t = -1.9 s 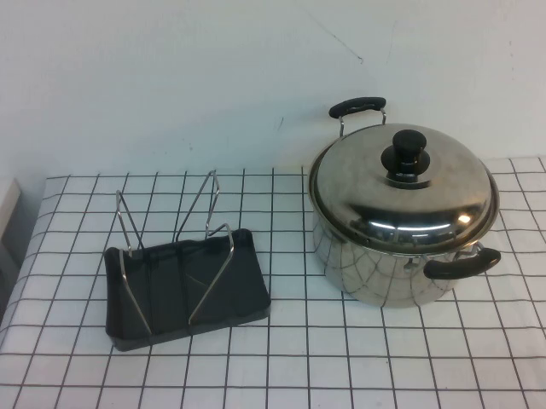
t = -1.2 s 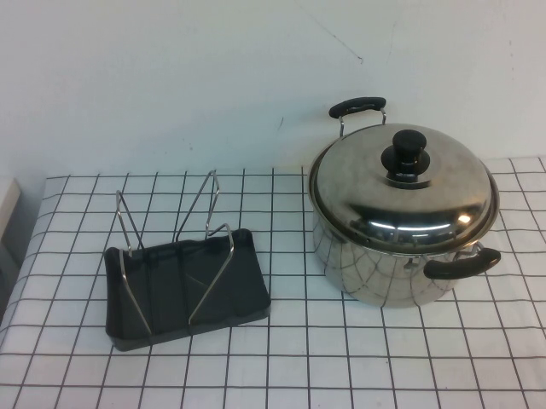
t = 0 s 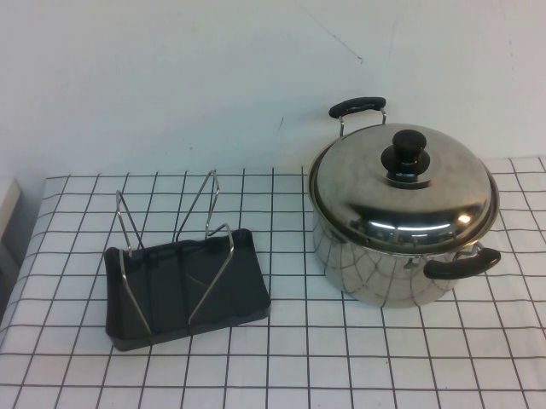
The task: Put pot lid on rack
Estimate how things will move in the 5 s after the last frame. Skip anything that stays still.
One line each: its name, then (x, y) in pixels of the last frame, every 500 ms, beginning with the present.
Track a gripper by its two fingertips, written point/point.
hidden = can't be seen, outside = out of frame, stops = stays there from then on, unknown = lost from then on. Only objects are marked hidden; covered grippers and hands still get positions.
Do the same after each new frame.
steel pot lid with black knob: (404, 185) (404, 185) (404, 185) (404, 185) (404, 185) (404, 185) (404, 183) (379, 118) (294, 127) (195, 219) (188, 192)
robot's left gripper: outside outside outside outside outside outside outside (39, 262)/(39, 262) (19, 243)/outside (31, 249)/outside (63, 270)/(14, 251)
robot's right gripper: outside outside outside outside (455, 104)/(469, 97) (376, 145)/(422, 120) (379, 144)/(404, 130) (412, 42)/(443, 30) (286, 81)/(311, 45) (185, 161)/(209, 117) (207, 101)/(236, 62)

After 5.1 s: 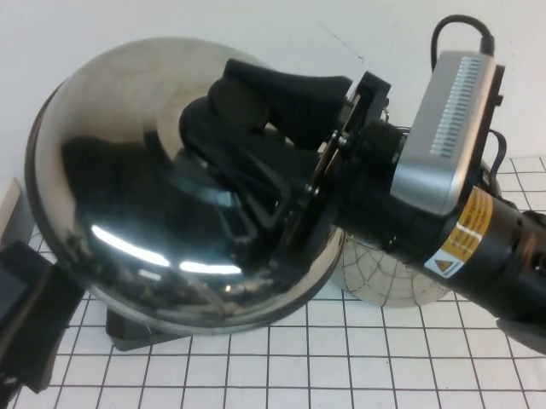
steel pot lid with black knob: (186, 185) (160, 256) (107, 254) (105, 224) (137, 174) (157, 184) (168, 202) (179, 214) (178, 223) stops
robot's left gripper: (68, 274)/(23, 255) (55, 267)/(35, 257) (51, 267)/(48, 266) (39, 111)/(38, 110) (123, 76)/(123, 75) (143, 100)/(144, 98) (156, 130)/(156, 128) (175, 142)/(176, 140) (172, 161)/(186, 138) (168, 186)/(209, 163) (142, 161)/(190, 156)
robot's right gripper: (200, 112)/(229, 70) (165, 207)/(186, 155) (158, 223)/(188, 144) (239, 118)/(289, 2) (338, 330)/(338, 327) (355, 343)/(355, 341) (355, 342)/(355, 340) (355, 344)/(355, 342) (355, 355)/(355, 354) (355, 365)/(355, 364) (355, 369)/(355, 367)

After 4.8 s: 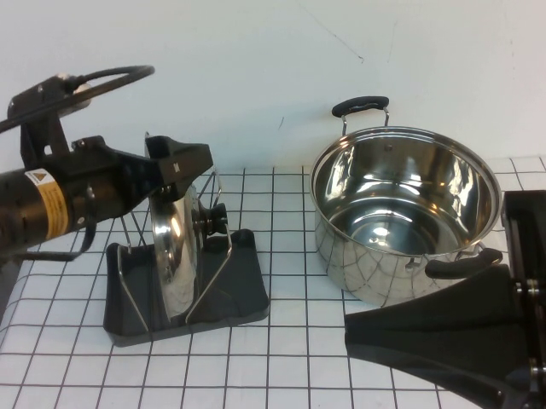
robot's left gripper: (160, 169)/(207, 155) (123, 133)/(136, 133) outside (90, 198)/(90, 198) (69, 224)/(69, 224) (76, 247)/(76, 247) (22, 282)/(22, 282) outside outside outside outside
robot's right gripper: (355, 367)/(355, 366) (357, 382)/(357, 380) outside outside outside outside outside outside outside outside outside

